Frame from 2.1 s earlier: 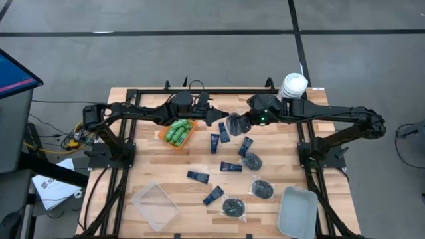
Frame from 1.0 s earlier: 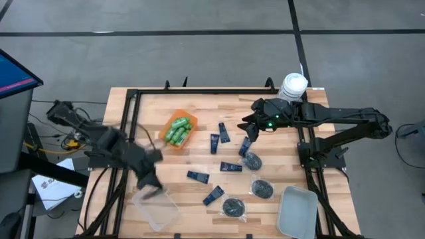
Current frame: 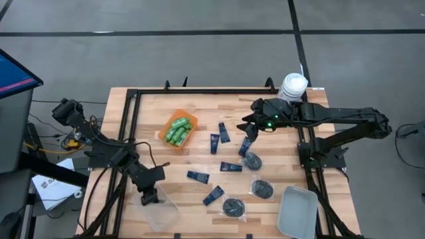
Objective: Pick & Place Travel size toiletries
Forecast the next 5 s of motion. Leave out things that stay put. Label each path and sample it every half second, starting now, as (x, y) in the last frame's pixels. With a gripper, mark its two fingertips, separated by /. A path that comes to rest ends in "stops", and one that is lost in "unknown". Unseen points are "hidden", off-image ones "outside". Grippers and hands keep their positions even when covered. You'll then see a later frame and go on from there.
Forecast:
round black sponge in plastic wrap: (262, 189) (262, 189) (262, 189) (262, 189) (262, 189) (262, 189) (261, 189) (261, 190) (262, 188) (261, 184) (252, 172)
robot's left gripper: (156, 199)/(157, 203) (148, 202)/(150, 210) (156, 193)/(156, 198) (182, 147)/(182, 151) (183, 143)/(183, 147) (183, 140)/(184, 145) (184, 138)/(184, 143) (184, 137)/(185, 141) (184, 137)/(185, 141) (184, 137)/(185, 141) (188, 128)/(190, 133)
robot's right gripper: (237, 126)/(242, 120) (240, 128)/(245, 121) (240, 128)/(245, 120) (248, 136)/(256, 130) (262, 169)/(265, 160) (274, 180)/(278, 172) (274, 185)/(278, 176) (259, 180)/(265, 172) (257, 178)/(263, 172) (258, 176)/(258, 175) (254, 162)/(254, 162)

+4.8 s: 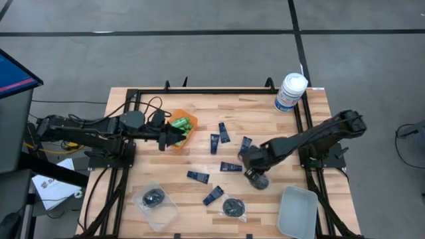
round black sponge in plastic wrap: (259, 180) (241, 159) (229, 146) (226, 139) (224, 138) (222, 136) (221, 134) (221, 135) (212, 140) (173, 166) (162, 188)
robot's left gripper: (185, 132)/(186, 136) (200, 127)/(200, 133) (211, 135)/(209, 144) (213, 135)/(213, 144) (213, 129)/(213, 138) (214, 130)/(213, 139) (222, 130)/(221, 138) (222, 133)/(222, 135) (217, 137)/(217, 138) (173, 163)/(173, 164) (159, 197)/(159, 198)
robot's right gripper: (257, 170)/(257, 170) (243, 150)/(243, 150) (233, 141)/(233, 141) (227, 132)/(227, 132) (227, 134)/(227, 134) (225, 128)/(225, 128) (224, 126)/(224, 126) (224, 126)/(224, 126) (224, 128)/(226, 124) (229, 124)/(232, 117) (227, 126)/(230, 121)

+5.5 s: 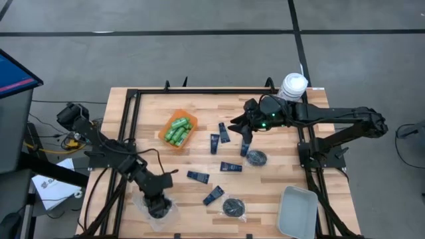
robot's left gripper: (164, 208)/(164, 209) (160, 212)/(161, 214) (162, 211)/(163, 213) (160, 212)/(161, 215) (159, 210)/(161, 217) (170, 190)/(171, 196) (179, 146)/(180, 152) (181, 145)/(181, 151) (181, 142)/(182, 148) stops
robot's right gripper: (228, 127)/(230, 122) (230, 130)/(232, 125) (230, 130)/(232, 125) (230, 130)/(232, 125) (230, 130)/(232, 125) (238, 128)/(242, 123) (258, 147)/(266, 138) (267, 157)/(275, 149) (267, 156)/(275, 150) (256, 161)/(259, 150) (259, 172)/(260, 160)

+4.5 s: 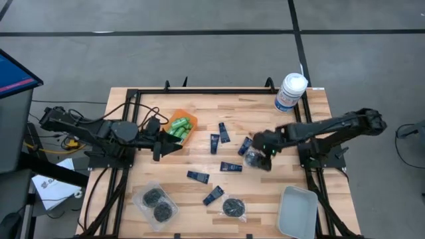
round black sponge in plastic wrap: (254, 159) (256, 159) (255, 158) (247, 150) (240, 143) (226, 139) (218, 137) (216, 137) (210, 137) (181, 157) (154, 184)
robot's left gripper: (181, 140)/(182, 146) (181, 139)/(182, 146) (181, 138)/(183, 145) (181, 133)/(183, 140) (186, 118)/(188, 128) (209, 125)/(208, 137) (216, 131)/(213, 143) (216, 134)/(215, 137) (214, 135)/(214, 136) (181, 152)/(181, 153) (156, 184)/(156, 185)
robot's right gripper: (256, 161)/(259, 150) (259, 172)/(260, 160) (260, 166)/(261, 162) (262, 162)/(262, 162) (251, 149)/(251, 149) (235, 140)/(235, 140) (227, 139)/(227, 139) (223, 139)/(223, 139) (224, 134)/(225, 129) (231, 128)/(231, 117) (233, 123)/(234, 115)

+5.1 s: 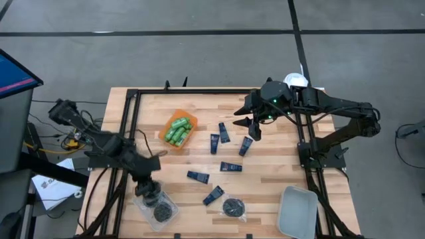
round black sponge in plastic wrap: (234, 207) (234, 207) (234, 207) (234, 207) (234, 207) (234, 207) (234, 207) (234, 207) (234, 207) (238, 206) (240, 199)
robot's left gripper: (153, 189)/(153, 190) (146, 201)/(146, 203) (147, 200)/(146, 204) (147, 198)/(143, 206) (145, 190)/(143, 197) (153, 191)/(153, 191) (158, 179)/(158, 179) (163, 151)/(162, 155) (165, 144)/(164, 150) (165, 144)/(165, 150) (166, 139)/(167, 145)
robot's right gripper: (233, 123)/(234, 115) (233, 123)/(234, 115) (233, 123)/(234, 116) (235, 123)/(235, 116) (235, 123)/(236, 116) (241, 130)/(242, 124) (247, 162)/(250, 158) (242, 191)/(250, 184) (238, 203)/(246, 197) (244, 202)/(246, 201) (248, 198)/(248, 198)

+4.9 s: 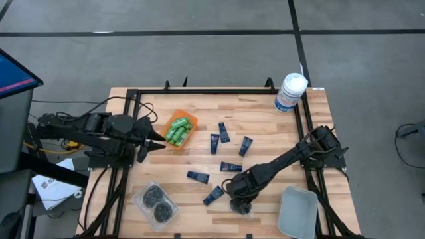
round black sponge in plastic wrap: (241, 205) (236, 176) (228, 149) (223, 137) (221, 138) (220, 135) (218, 131) (217, 130) (195, 150) (171, 178) (159, 199)
robot's left gripper: (166, 140)/(166, 146) (175, 128)/(176, 134) (203, 126)/(204, 134) (214, 134)/(217, 141) (211, 125)/(214, 131) (212, 127)/(216, 134) (214, 130)/(216, 134) (215, 132)/(216, 133) (203, 142)/(203, 142) (163, 174)/(162, 175) (154, 202)/(154, 203)
robot's right gripper: (247, 201)/(247, 201) (244, 174)/(244, 174) (237, 140)/(237, 140) (231, 136)/(231, 136) (231, 140)/(231, 140) (228, 134)/(228, 134) (226, 129)/(226, 129) (226, 129)/(226, 129) (229, 131)/(233, 125) (236, 124)/(239, 118) (235, 129)/(237, 124)

